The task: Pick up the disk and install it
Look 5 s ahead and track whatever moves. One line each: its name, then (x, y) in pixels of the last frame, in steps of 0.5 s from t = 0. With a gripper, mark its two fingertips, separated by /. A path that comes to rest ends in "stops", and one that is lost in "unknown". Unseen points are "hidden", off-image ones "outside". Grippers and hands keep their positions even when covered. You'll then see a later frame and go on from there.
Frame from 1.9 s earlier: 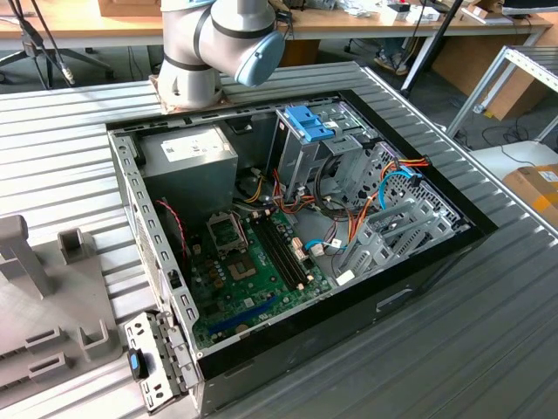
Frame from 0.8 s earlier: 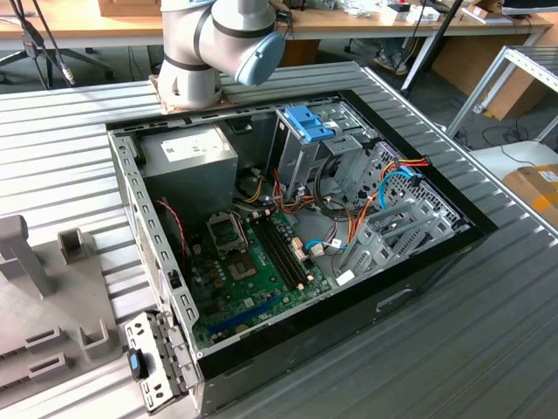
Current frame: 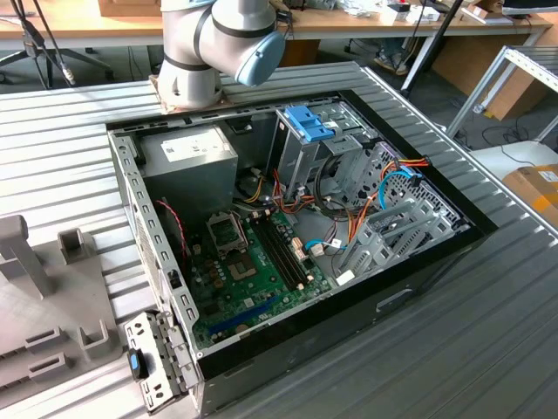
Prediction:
hard disk in blue caddy: hidden hidden hidden hidden hidden hidden (5, 118) (8, 104) (12, 90) (14, 84) (16, 81)

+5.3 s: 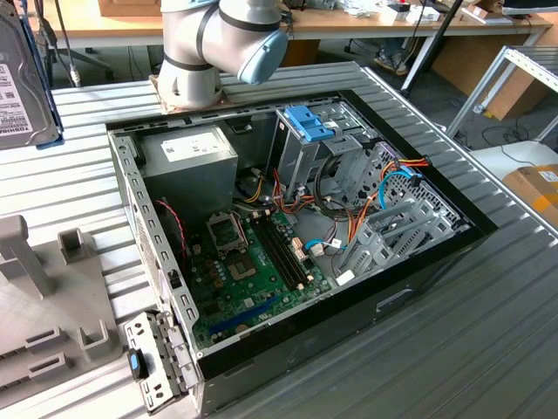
hard disk in blue caddy: (17, 79) (26, 77) (34, 75) (42, 73) (51, 72) (64, 70) (70, 68) (71, 68) (72, 68) (86, 67) (108, 65)
gripper: outside outside outside outside outside (14, 19)/(18, 35) (22, 19)/(26, 34) (22, 19)/(27, 34) (23, 19)/(27, 34) (62, 16)/(68, 30) (74, 15)/(81, 29)

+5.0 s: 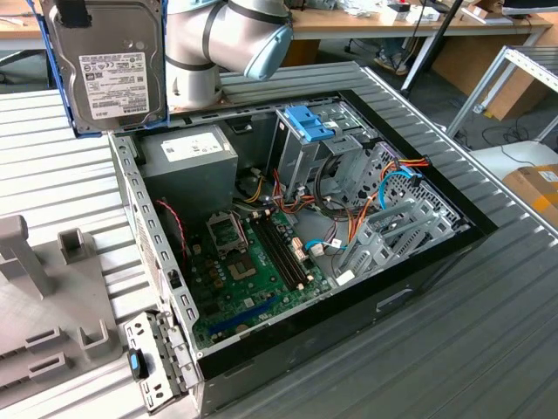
hard disk in blue caddy: (108, 65) (113, 65) (119, 66) (124, 67) (133, 66) (154, 64) (163, 64) (163, 64) (172, 63) (185, 62) (192, 61)
gripper: (74, 15)/(81, 29) (78, 14)/(84, 28) (79, 15)/(86, 29) (85, 19)/(92, 33) (99, 18)/(106, 32) (117, 18)/(125, 31) (131, 17)/(139, 31) (131, 17)/(140, 31) (141, 17)/(150, 30) (155, 16)/(164, 29) (168, 15)/(177, 28)

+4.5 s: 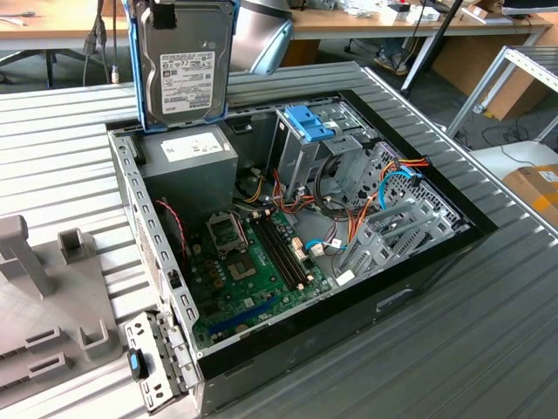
hard disk in blue caddy: (185, 62) (192, 61) (209, 60) (216, 59) (217, 59) (218, 59) (219, 59) (223, 59) (229, 58) (236, 57) (243, 57)
gripper: (155, 16)/(164, 29) (168, 15)/(177, 28) (187, 14)/(196, 26) (190, 14)/(200, 26) (191, 14)/(201, 26) (192, 14)/(202, 26) (193, 14)/(202, 26) (197, 13)/(207, 26) (204, 13)/(214, 25) (212, 13)/(222, 25) (218, 12)/(228, 24)

